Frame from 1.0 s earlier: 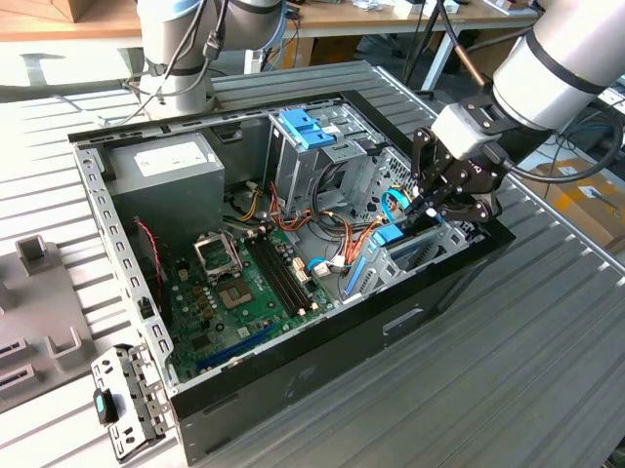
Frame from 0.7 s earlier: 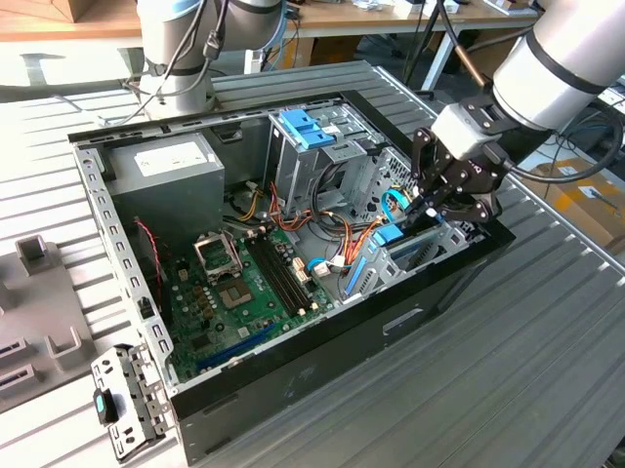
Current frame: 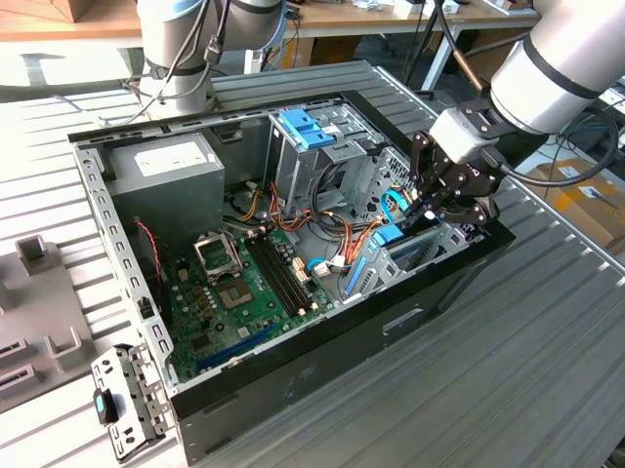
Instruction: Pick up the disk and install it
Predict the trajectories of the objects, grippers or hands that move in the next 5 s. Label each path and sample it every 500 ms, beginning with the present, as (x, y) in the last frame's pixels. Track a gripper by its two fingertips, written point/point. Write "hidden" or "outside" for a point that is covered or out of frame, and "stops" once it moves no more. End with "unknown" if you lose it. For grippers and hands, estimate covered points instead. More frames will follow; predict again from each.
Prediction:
gripper: (414, 213)/(416, 217) (413, 213)/(416, 218) (410, 209)/(419, 222) (416, 199)/(426, 212) (415, 196)/(418, 200) (415, 199)/(416, 199) (414, 206)/(415, 206) (411, 212)/(411, 212) (412, 214)/(413, 214) (417, 208)/(418, 208) (421, 205)/(422, 205)

